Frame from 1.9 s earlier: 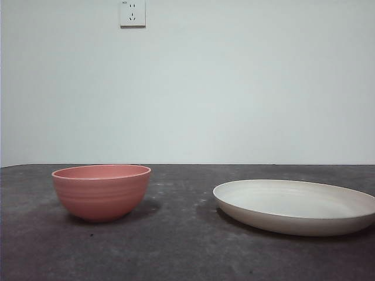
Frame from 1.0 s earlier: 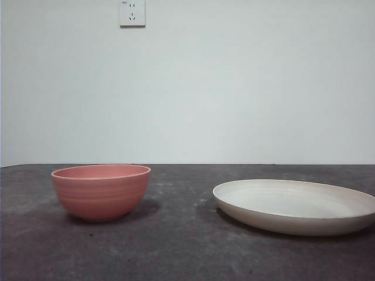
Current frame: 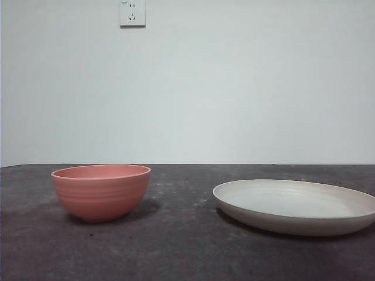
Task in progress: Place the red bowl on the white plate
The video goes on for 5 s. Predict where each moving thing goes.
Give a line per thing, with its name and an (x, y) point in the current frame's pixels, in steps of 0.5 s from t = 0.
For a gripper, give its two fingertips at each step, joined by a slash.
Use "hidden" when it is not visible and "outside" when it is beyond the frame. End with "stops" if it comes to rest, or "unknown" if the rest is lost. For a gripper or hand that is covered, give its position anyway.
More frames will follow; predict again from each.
left gripper: outside outside (2, 33)/(5, 31) (14, 13)/(20, 9) (19, 29)/(25, 25) (27, 94)/(68, 67) (46, 152)/(88, 143) (49, 175)/(90, 168) (50, 186)/(85, 181) (56, 186)/(74, 183) (60, 184)/(69, 182)

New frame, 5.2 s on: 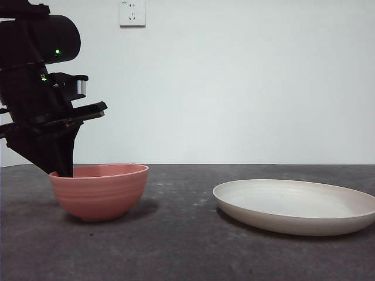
red bowl: (99, 191) (124, 147) (191, 105) (239, 148) (269, 183) (279, 184) (287, 188) stops
left gripper: (61, 183)/(68, 181) (85, 137)/(93, 135) (152, 102)/(159, 98) (199, 143)/(206, 139) (228, 177)/(234, 175) (237, 179)/(244, 176) (240, 181)/(256, 177) (230, 178)/(270, 172) (222, 143)/(265, 134) (186, 61)/(226, 49) (128, 15)/(163, 0)
right gripper: outside outside (373, 8)/(374, 12) (372, 8)/(374, 12) (373, 12)/(374, 16) (372, 12)/(374, 16) (372, 12)/(374, 16) (372, 12)/(374, 16) (372, 12)/(374, 17) (372, 15)/(374, 19) (371, 16)/(374, 20)

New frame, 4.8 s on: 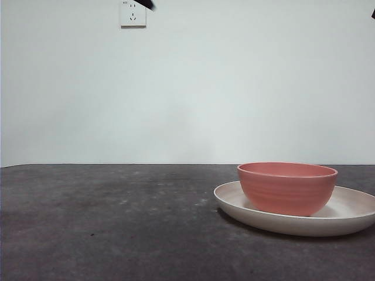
red bowl: (287, 188) (287, 188) (287, 188) (287, 188) (287, 188) (287, 188) (287, 188) (287, 188) (287, 188) (278, 185) (263, 169)
white plate: (296, 207) (296, 207) (296, 207) (296, 207) (296, 207) (296, 207) (296, 207) (296, 207) (296, 207) (291, 204) (274, 189)
left gripper: (154, 8)/(192, 0) (96, 23)/(126, 0) (74, 44)/(103, 1) (77, 45)/(106, 0) (80, 42)/(109, 0) stops
right gripper: (371, 16)/(374, 20) (371, 16)/(374, 20) (371, 16)/(374, 20) (370, 23)/(374, 28) (347, 73)/(374, 90) (348, 131)/(374, 146) (344, 174)/(374, 188) (347, 194)/(371, 201) (355, 201)/(366, 204) (351, 192)/(358, 195) (334, 181)/(341, 183)

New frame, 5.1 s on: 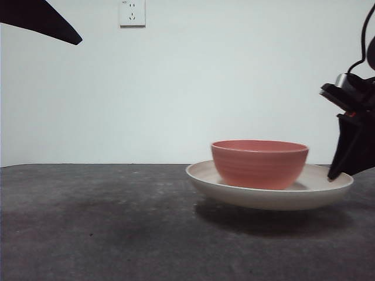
red bowl: (260, 165) (212, 162) (189, 177) (188, 183) stops
white plate: (270, 185) (219, 180) (195, 194) (194, 201) stops
left gripper: (80, 43)/(108, 0) (80, 43)/(108, 0) (80, 43)/(108, 0) (80, 43)/(108, 0) (80, 43)/(108, 0) (80, 43)/(108, 0) (82, 37)/(102, 2) (90, 23)/(96, 16) (89, 22)/(95, 15) (86, 5)/(91, 0) outside
right gripper: (330, 179)/(337, 181) (280, 174)/(286, 177) (256, 186)/(263, 188) (256, 167)/(279, 178) (286, 35)/(311, 59) (342, 6)/(363, 44) (348, 8)/(365, 39) (353, 19)/(359, 27) stops

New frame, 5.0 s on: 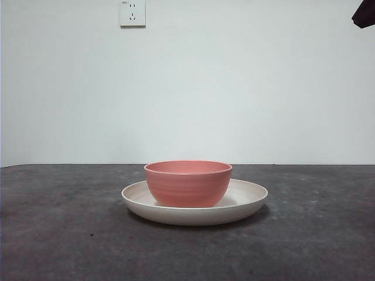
right gripper: (353, 19)/(359, 27) (353, 19)/(359, 27) (353, 19)/(359, 27) (353, 19)/(359, 27) (352, 19)/(359, 27) (352, 19)/(358, 27) (350, 18)/(356, 26) (347, 0)/(353, 7) outside outside outside

